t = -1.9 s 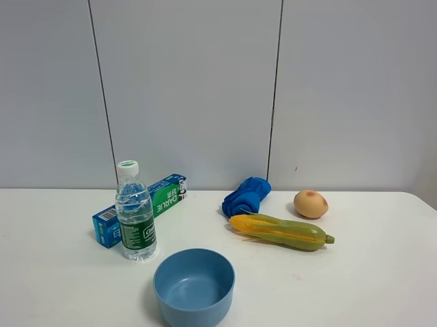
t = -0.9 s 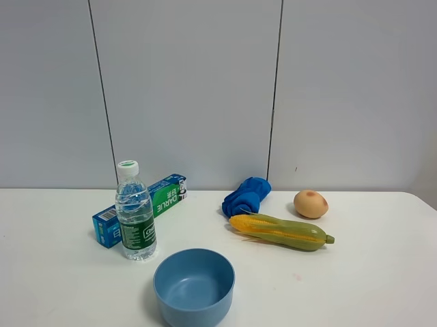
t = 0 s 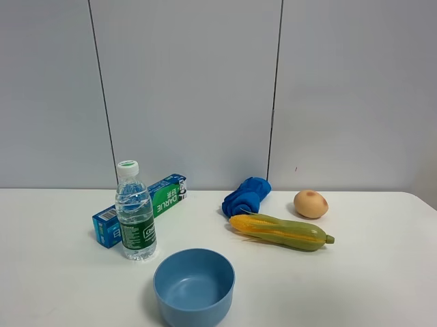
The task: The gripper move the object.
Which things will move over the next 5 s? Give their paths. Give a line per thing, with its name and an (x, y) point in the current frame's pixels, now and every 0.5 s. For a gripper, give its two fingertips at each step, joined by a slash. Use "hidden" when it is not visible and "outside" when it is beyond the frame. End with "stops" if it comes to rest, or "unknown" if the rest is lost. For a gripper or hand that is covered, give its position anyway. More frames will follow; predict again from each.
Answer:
black robot gripper: outside outside outside outside (290, 175)/(331, 168) (289, 188)/(328, 180) (287, 201)/(325, 192) (287, 209)/(324, 199) (287, 215)/(324, 205) (290, 216)/(322, 207) (295, 214)/(319, 208)

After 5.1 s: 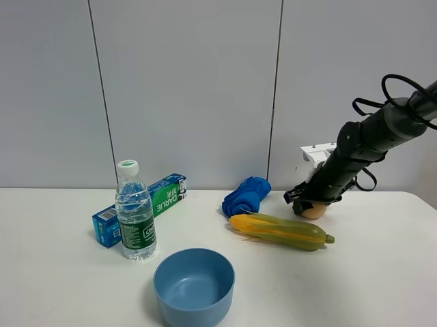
tan potato with brown spots: (310, 205) (314, 177) (302, 146) (233, 160) (210, 191) (219, 211) (213, 223) (202, 242) (200, 253) (199, 253) (201, 268)
black robot gripper: (296, 214)/(318, 208) (300, 186)/(323, 180) (287, 158)/(312, 153) (220, 176)/(244, 168) (198, 214)/(221, 201) (208, 237)/(229, 221) (202, 248)/(223, 232) (191, 266)/(212, 249) (188, 276)/(209, 259) (188, 278)/(209, 260) (174, 228)/(206, 212)

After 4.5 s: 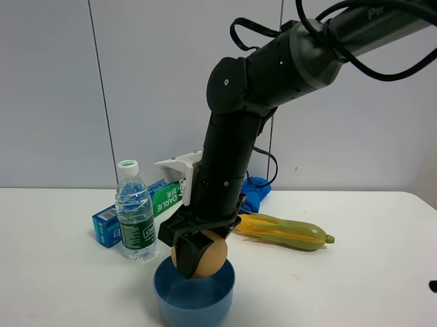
tan potato with brown spots: (199, 253) (201, 268) (202, 284) (203, 290) stops
black robot gripper: (188, 278)/(209, 260) (174, 226)/(206, 210) (159, 173)/(203, 160) (177, 84)/(226, 74) (250, 35)/(298, 12) outside outside outside outside outside outside

